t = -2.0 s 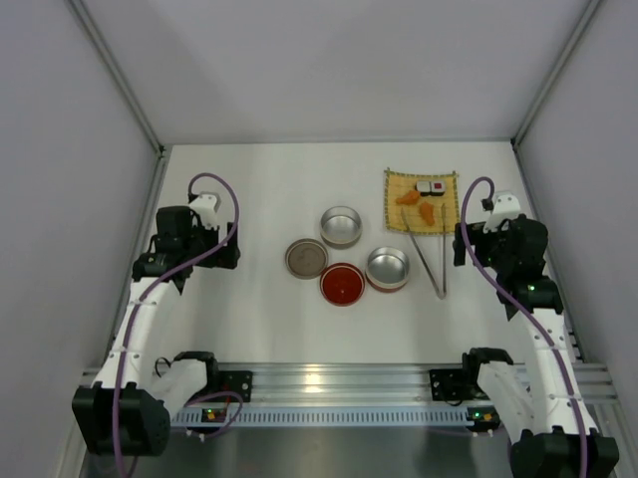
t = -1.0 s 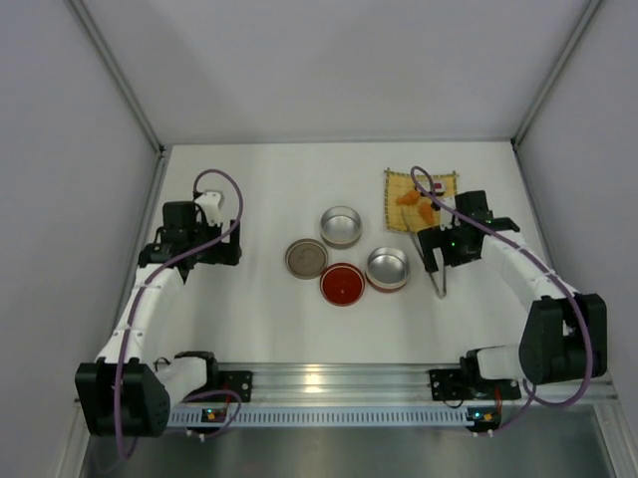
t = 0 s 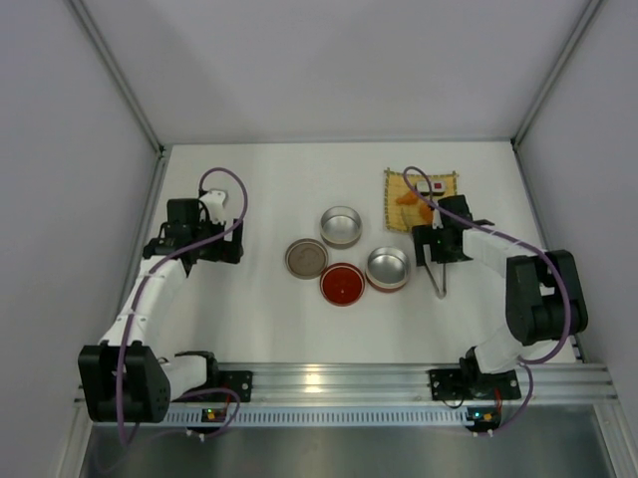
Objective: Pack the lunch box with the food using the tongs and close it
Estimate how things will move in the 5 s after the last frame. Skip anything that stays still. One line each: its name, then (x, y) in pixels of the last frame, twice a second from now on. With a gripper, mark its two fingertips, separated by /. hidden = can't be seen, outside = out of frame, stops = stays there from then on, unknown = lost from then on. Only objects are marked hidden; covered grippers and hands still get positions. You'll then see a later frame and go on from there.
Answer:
metal tongs: (432, 250) (432, 250) (434, 250) (437, 245) (448, 225) (469, 204) (446, 210) (383, 245) (379, 262) stops
robot's left gripper: (210, 246)/(242, 252) (212, 247)/(244, 252) (212, 248)/(244, 253) (213, 248)/(245, 253) (215, 248)/(247, 253) (214, 247)/(246, 254) (235, 237)/(261, 253) (293, 221)/(302, 261) (344, 244)/(341, 285) (352, 245)/(351, 273) (355, 257)/(355, 266)
robot's right gripper: (420, 263)/(451, 259) (420, 261)/(448, 258) (423, 262)/(441, 260) (429, 255)/(439, 253) (440, 234)/(448, 232) (475, 197)/(485, 195) (449, 212)/(456, 211) (383, 255)/(386, 252) (370, 270)/(372, 269) (366, 274)/(367, 272) (366, 276)/(368, 272)

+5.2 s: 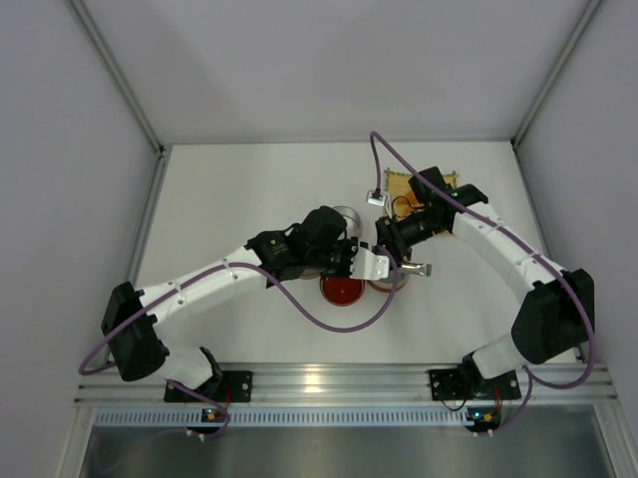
metal tongs: (379, 263) (382, 262) (407, 240) (442, 206) (445, 210) (446, 214) (449, 216) (450, 218) (449, 220) (449, 216) (439, 231)
orange fried chicken wing: hidden hidden (415, 216) (415, 216) (415, 216) (415, 216) (415, 216) (415, 216) (417, 215) (416, 209) (401, 221)
robot's left gripper: (355, 257)/(354, 267) (356, 238)/(355, 273) (298, 185)/(320, 226) (233, 209)/(264, 228) (241, 226)/(268, 244) (249, 232)/(273, 250) stops
robot's right gripper: (366, 276)/(368, 272) (367, 275)/(368, 274) (407, 247)/(409, 246) (437, 217)/(447, 213) (442, 222)/(456, 215) (444, 226)/(457, 217) (447, 229)/(459, 220) (445, 230)/(456, 222) (445, 232)/(452, 226) (448, 225)/(455, 220) (442, 235)/(449, 229)

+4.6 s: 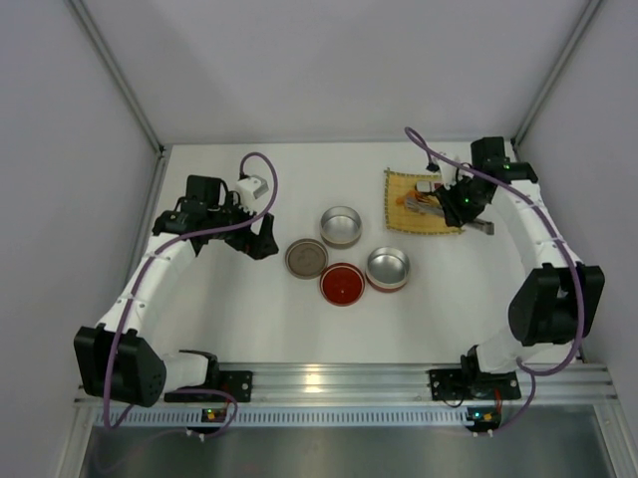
metal tongs: (448, 213) (436, 237) (430, 258) (430, 270) (432, 276) (429, 270) (429, 256) (432, 228) (435, 199) (440, 188) (445, 189)
orange fried chicken wing: (413, 204) (396, 228) (387, 250) (385, 264) (386, 273) (380, 273) stops
robot's left gripper: (253, 234)/(278, 249) (253, 236)/(278, 250) (253, 237)/(278, 251) (253, 239)/(278, 253) (253, 239)/(278, 253) (253, 239)/(278, 253) (253, 239)/(278, 253) (253, 240)/(278, 255) (254, 241)/(278, 256) (255, 244)/(279, 259) (257, 248)/(280, 262)
robot's right gripper: (449, 224)/(455, 218) (438, 245)/(444, 239) (430, 271)/(435, 265) (430, 283)/(435, 277) (430, 288)/(435, 283) (428, 284)/(435, 276) (429, 271)/(436, 264) (430, 229)/(438, 224) (433, 211)/(442, 200) (443, 199)/(450, 187) (446, 202)/(451, 190)

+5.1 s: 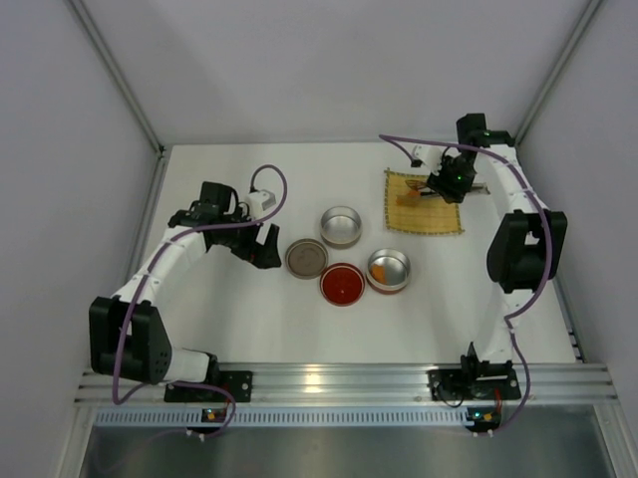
metal tongs: (447, 189) (450, 192) (454, 195) (453, 213) (442, 248) (432, 268) (431, 270) (428, 266) (427, 244) (441, 217) (470, 196)
orange fried chicken drumstick: (410, 196) (413, 195) (415, 195) (411, 207) (399, 241) (390, 264) stops
robot's right gripper: (448, 202)/(453, 190) (452, 205)/(454, 197) (455, 208)/(459, 200) (457, 224)/(463, 217) (441, 258)/(447, 252) (435, 278)/(441, 272) (432, 281)/(439, 275) (428, 281)/(440, 271) (425, 253)/(434, 245) (431, 221)/(443, 214) (468, 206)/(481, 200)

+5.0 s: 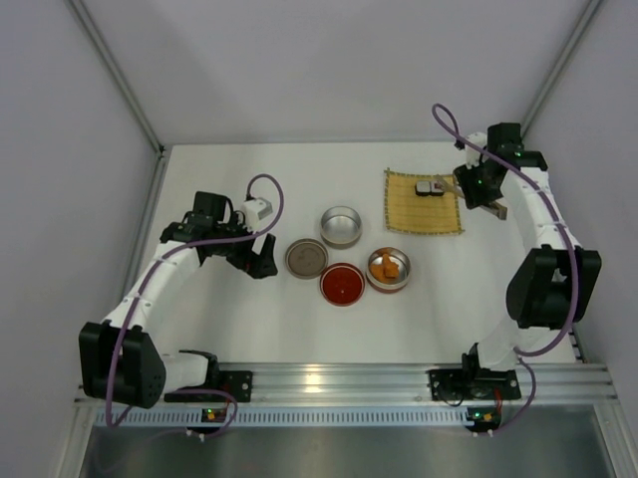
metal tongs: (471, 196) (478, 183) (478, 177) (476, 180) (474, 183) (472, 182) (461, 174) (408, 198) (385, 210) (377, 214) (375, 216)
sushi roll with red centre: (438, 187) (438, 187) (438, 187) (437, 187) (437, 187) (433, 185) (414, 172) (359, 201) (341, 215) (335, 220) (333, 222)
robot's left gripper: (254, 256)/(277, 272) (257, 263)/(278, 279) (259, 265)/(279, 279) (260, 267)/(280, 280) (261, 268)/(281, 281) (261, 267)/(281, 280) (259, 261)/(280, 274) stops
robot's right gripper: (468, 206)/(481, 200) (480, 195)/(490, 184) (484, 190)/(490, 175) (484, 193)/(488, 178) (482, 196)/(485, 183) (484, 195)/(486, 186) (486, 178)/(490, 167) (414, 207)/(415, 196) (384, 221)/(385, 212) (382, 223)/(385, 214) (380, 226)/(382, 217)

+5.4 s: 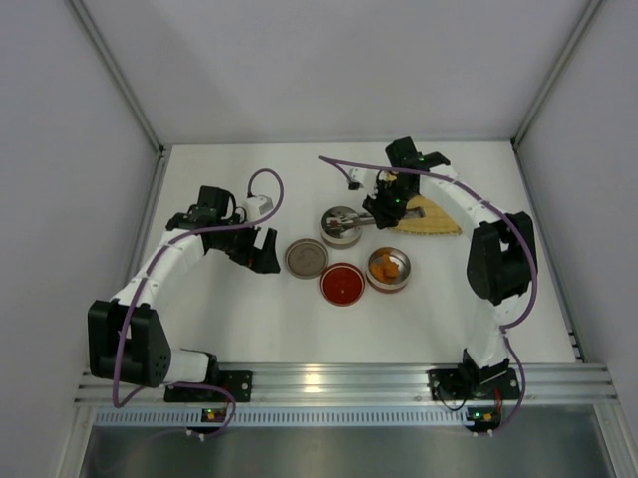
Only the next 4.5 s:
metal tongs: (373, 217) (371, 219) (371, 221) (372, 219) (381, 205) (409, 185) (452, 175) stops
robot's right gripper: (378, 227)/(381, 218) (377, 229)/(379, 221) (376, 232)/(379, 221) (376, 231)/(379, 219) (381, 217)/(384, 204) (415, 193)/(420, 181) (463, 186)/(468, 174) (467, 187)/(471, 175) (463, 189)/(466, 176) (458, 189)/(461, 178)

